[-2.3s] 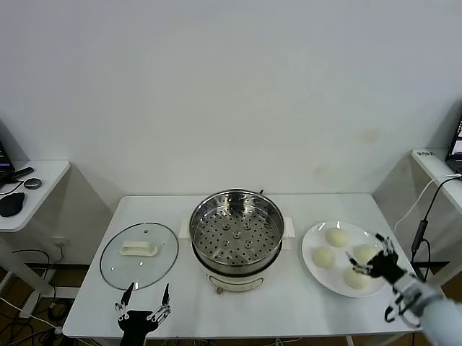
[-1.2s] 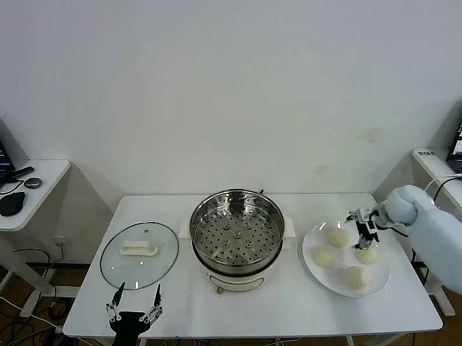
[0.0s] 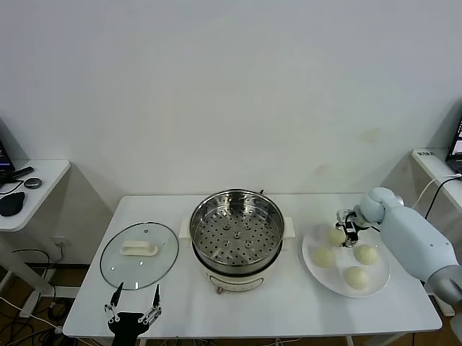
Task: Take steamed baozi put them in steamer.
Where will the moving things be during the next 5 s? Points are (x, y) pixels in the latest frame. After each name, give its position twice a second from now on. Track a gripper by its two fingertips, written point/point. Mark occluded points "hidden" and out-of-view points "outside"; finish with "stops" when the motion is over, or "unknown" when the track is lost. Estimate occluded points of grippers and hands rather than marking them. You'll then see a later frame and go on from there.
white steamed bun: (337, 237) (336, 224) (298, 177) (271, 191) (245, 205) (234, 212) stops
left gripper: (123, 282)/(158, 283) (125, 278)/(160, 280) (120, 271)/(156, 273) (115, 271)/(152, 273) (110, 272)/(147, 273) (108, 271)/(145, 272) (107, 270)/(145, 271) (109, 268)/(146, 269) (108, 270)/(146, 272) (108, 273)/(145, 275) (108, 274)/(145, 277)
right gripper: (340, 245)/(335, 226) (340, 228)/(336, 215) (304, 181)/(297, 167) (279, 194)/(268, 183) (253, 206)/(238, 199) (245, 209)/(225, 198) (260, 208)/(237, 187) (317, 224)/(299, 194) (344, 256)/(332, 227) (338, 264)/(327, 237) (330, 263)/(321, 243)

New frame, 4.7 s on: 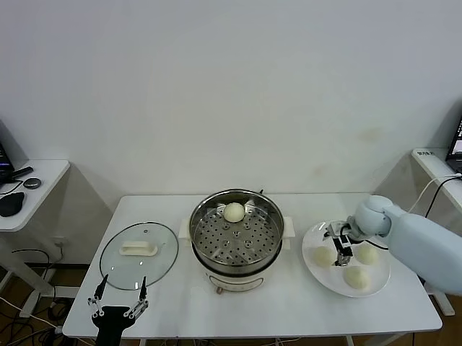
white steamed bun: (323, 257) (323, 257) (323, 253) (296, 215) (256, 208) (217, 219) (214, 222) (212, 226) stops
right gripper: (334, 265)/(323, 239) (327, 262)/(320, 245) (328, 257)/(323, 242) (301, 219)/(296, 203) (261, 212)/(255, 196) (226, 223)/(218, 207) (246, 224)/(235, 202) (267, 225)/(252, 197) (303, 239)/(286, 207) (361, 271)/(345, 238) (370, 284)/(356, 252)

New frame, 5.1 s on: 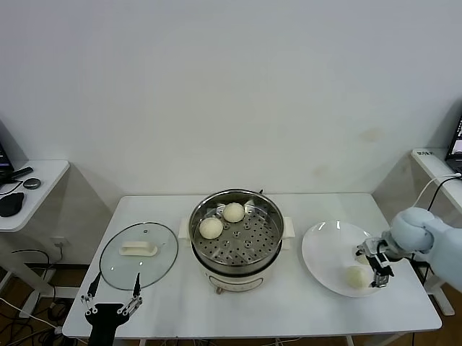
white steamed bun: (356, 277) (357, 276) (355, 272) (336, 223) (292, 232) (248, 241) (230, 247) (229, 249) stops
left gripper: (100, 271)/(139, 272) (99, 272)/(137, 273) (98, 270)/(137, 272) (97, 266)/(136, 267) (92, 268)/(132, 267) (87, 269)/(127, 268) (87, 269)/(127, 268) (90, 267)/(129, 267) (93, 266)/(132, 266) stops
right gripper: (370, 285)/(356, 254) (363, 285)/(352, 262) (360, 278)/(352, 262) (343, 228)/(336, 213) (300, 233)/(289, 223) (258, 239)/(242, 233) (255, 234)/(236, 225) (278, 222)/(255, 205) (309, 217)/(285, 192) (363, 238)/(348, 208) (377, 257)/(366, 228)

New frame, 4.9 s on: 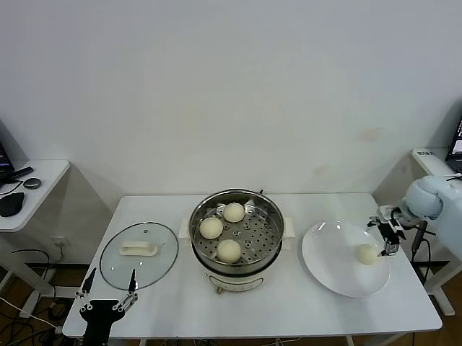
white steamed bun: (366, 254) (366, 254) (367, 253) (367, 241) (310, 213) (274, 201) (267, 213) (260, 224) (255, 232) stops
right gripper: (378, 255)/(367, 226) (375, 264)/(365, 236) (370, 260)/(364, 244) (370, 245)/(365, 232) (315, 218)/(311, 203) (279, 206)/(275, 190) (272, 219)/(267, 201) (264, 232)/(258, 212) (261, 236)/(256, 213) (265, 227)/(266, 199) (278, 222)/(285, 192)

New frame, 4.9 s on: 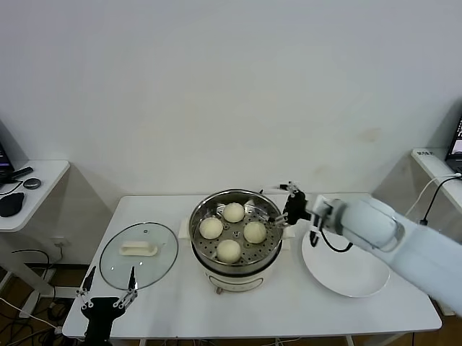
glass lid with white handle: (139, 256) (139, 256) (139, 256) (139, 256) (139, 256) (139, 256) (137, 254) (129, 251) (112, 240) (130, 230) (176, 228)
left gripper: (95, 265)/(134, 266) (102, 261)/(132, 268) (108, 256)/(131, 270) (115, 249)/(131, 268) (124, 238)/(133, 259) (133, 227)/(134, 250) (135, 226)/(135, 240) (128, 227)/(128, 234) (106, 213)/(106, 221) (120, 200)/(121, 209) (169, 197)/(170, 205)
right gripper: (268, 220)/(273, 187) (316, 231)/(335, 208) (365, 242)/(398, 230) (394, 251)/(435, 246) (395, 257)/(435, 256) (395, 263)/(434, 266) (394, 263)/(432, 268) (389, 262)/(426, 266) (376, 262)/(413, 265) (352, 265)/(386, 265) (335, 267)/(367, 265)

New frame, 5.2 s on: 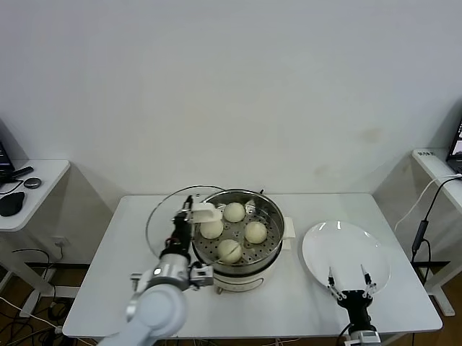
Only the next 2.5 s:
glass lid with white handle: (194, 227) (214, 226) (233, 226) (237, 227) stops
left gripper: (191, 195)/(191, 203) (210, 195)/(210, 203) (229, 195)/(229, 203) (234, 197)/(234, 205) (230, 197)/(232, 211) (199, 207)/(220, 224)

